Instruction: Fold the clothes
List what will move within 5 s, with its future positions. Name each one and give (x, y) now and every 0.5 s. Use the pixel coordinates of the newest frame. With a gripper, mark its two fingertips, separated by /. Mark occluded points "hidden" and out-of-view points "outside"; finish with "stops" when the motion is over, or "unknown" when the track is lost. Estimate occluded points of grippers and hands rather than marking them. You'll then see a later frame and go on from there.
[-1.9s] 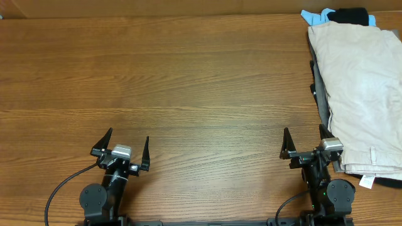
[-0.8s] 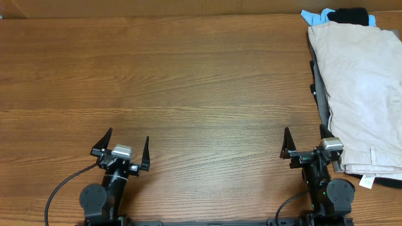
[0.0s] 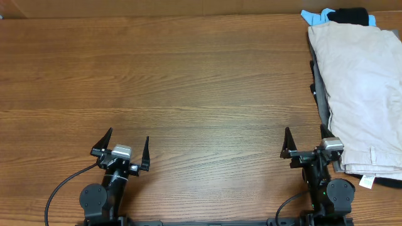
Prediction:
beige shorts: (361, 97) (361, 97) (361, 97) (361, 97) (361, 97) (361, 97) (361, 97) (361, 97) (361, 97) (361, 96) (343, 91)
robot's left gripper: (113, 129)/(147, 137) (113, 129)/(147, 137) (117, 126)/(151, 137) (119, 122)/(153, 135) (112, 94)/(146, 104) (118, 82)/(147, 87) (126, 83)/(152, 85) (133, 83)/(159, 87) (131, 83)/(157, 87) (141, 74)/(141, 74) (123, 64)/(126, 63)
robot's right gripper: (288, 128)/(321, 125) (289, 127)/(323, 125) (282, 129)/(316, 121) (284, 127)/(318, 119) (296, 90)/(332, 86) (283, 46)/(316, 45) (372, 51)/outside (389, 77)/outside (388, 85)/(396, 90) (389, 82)/(389, 82) (293, 47)/(293, 47)

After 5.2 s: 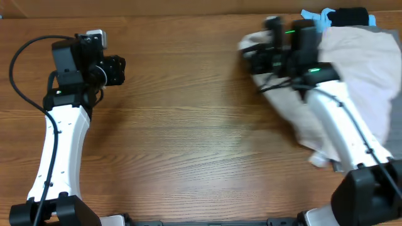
beige shorts: (332, 88) (220, 100) (218, 102) (217, 102) (217, 102) (217, 102) (217, 102) (217, 102) (217, 102) (214, 101) (190, 94)
robot's left gripper: (111, 62)/(123, 61) (73, 62)/(99, 55) (71, 61)/(101, 55) (163, 33)/(189, 42) (203, 23)/(224, 33) (212, 42)/(229, 51) (208, 39)/(225, 45) (207, 42)/(222, 46) (206, 41)/(215, 42) (206, 47)/(206, 47) (139, 54)/(140, 54)
robot's right gripper: (240, 53)/(240, 53) (152, 115)/(152, 115) (183, 88)/(206, 82) (249, 61)/(272, 68) (265, 62)/(288, 72) (266, 63)/(289, 73) (266, 63)/(289, 73) (266, 62)/(289, 73) (266, 62)/(290, 72) (267, 62)/(290, 72) (269, 67)/(293, 77)

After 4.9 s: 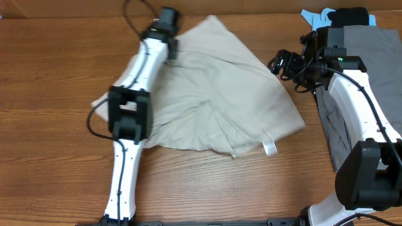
beige shorts: (203, 96) (164, 90) (162, 90) (162, 90) (162, 91) (169, 111) (171, 117) (171, 117) (171, 118) (174, 123) (174, 123)
robot's left gripper: (156, 51)/(156, 51) (83, 65)/(106, 62) (89, 35)/(120, 29) (73, 11)/(110, 4) (74, 12)/(110, 6) (74, 13)/(111, 6) (74, 12)/(111, 7) (74, 12)/(111, 6) (74, 12)/(111, 7) (75, 16)/(112, 10) (80, 16)/(116, 11)
robot's right gripper: (269, 65)/(292, 76) (270, 70)/(292, 80) (225, 89)/(247, 89) (181, 108)/(200, 95) (177, 122)/(178, 122) (203, 167)/(210, 165) (203, 160)/(219, 157) (196, 127)/(218, 128) (212, 156)/(212, 156) (233, 186)/(240, 187) (246, 104)/(271, 112)

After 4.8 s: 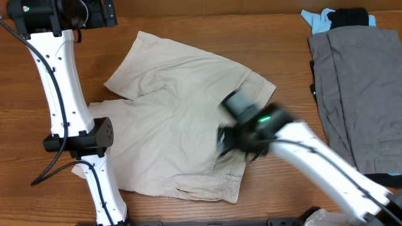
beige shorts: (174, 123) (174, 123) (177, 119) (181, 115) (185, 110) (187, 105) stops
robot's left gripper: (78, 18)/(114, 13) (82, 14)/(117, 9) (110, 10)/(145, 9) (122, 19)/(155, 19) (122, 12)/(155, 12) (122, 17)/(155, 18) (110, 37)/(147, 35) (87, 77)/(131, 70) (87, 157)/(113, 128) (98, 177)/(111, 147) (106, 176)/(117, 154)
robot's right gripper: (219, 149)/(247, 151) (261, 87)/(282, 94) (257, 91)/(270, 96) (260, 82)/(260, 82) (261, 61)/(261, 61) (255, 55)/(279, 63) (270, 68)/(298, 76) (281, 107)/(311, 118) (271, 130)/(299, 147) (239, 150)/(268, 159) (238, 154)/(268, 162)

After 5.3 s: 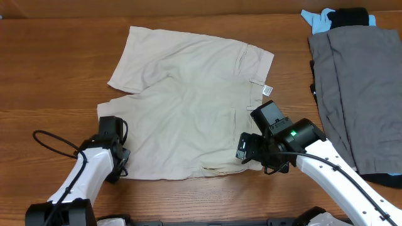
beige shorts: (187, 105) (187, 105) (187, 105) (190, 105) (199, 109) (206, 108) (209, 102) stops
robot's left gripper: (112, 171)/(114, 166) (112, 164)/(112, 164) (112, 164)/(112, 163) (120, 160)/(120, 160) (108, 126)/(108, 126) (106, 106)/(106, 106) (149, 55)/(149, 55) (145, 59)/(168, 46) (138, 67)/(167, 60) (132, 74)/(162, 70) (128, 75)/(158, 70)
robot's right gripper: (239, 153)/(268, 163) (236, 162)/(257, 172) (242, 166)/(256, 173) (261, 166)/(262, 166) (283, 157)/(284, 157) (286, 150)/(286, 150) (291, 121)/(291, 122) (276, 101)/(298, 119) (271, 117)/(297, 134) (261, 130)/(278, 141) (269, 129)/(275, 134)

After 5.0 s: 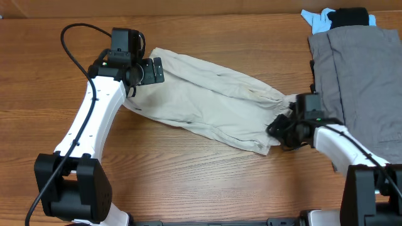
beige shorts: (207, 101) (230, 95) (195, 97) (175, 100) (171, 101) (204, 99) (237, 98) (203, 105) (177, 112) (169, 113) (169, 113)
robot's left gripper: (128, 75)/(158, 70) (128, 78)/(158, 72) (117, 77)/(146, 68) (108, 76)/(137, 66) (104, 76)/(133, 64) (97, 67)/(128, 55) (97, 69)/(129, 57) (96, 64)/(128, 52) (102, 69)/(132, 58) (106, 67)/(135, 57) (148, 77)/(178, 78)
robot's right gripper: (269, 129)/(275, 134) (285, 84)/(288, 85) (212, 80)/(215, 80) (171, 89)/(172, 89) (194, 91)/(195, 91) (272, 78)/(273, 79) (286, 76)/(288, 76) (210, 87)/(212, 87) (145, 107)/(164, 102) (168, 87)/(198, 84) (224, 62)/(255, 68)

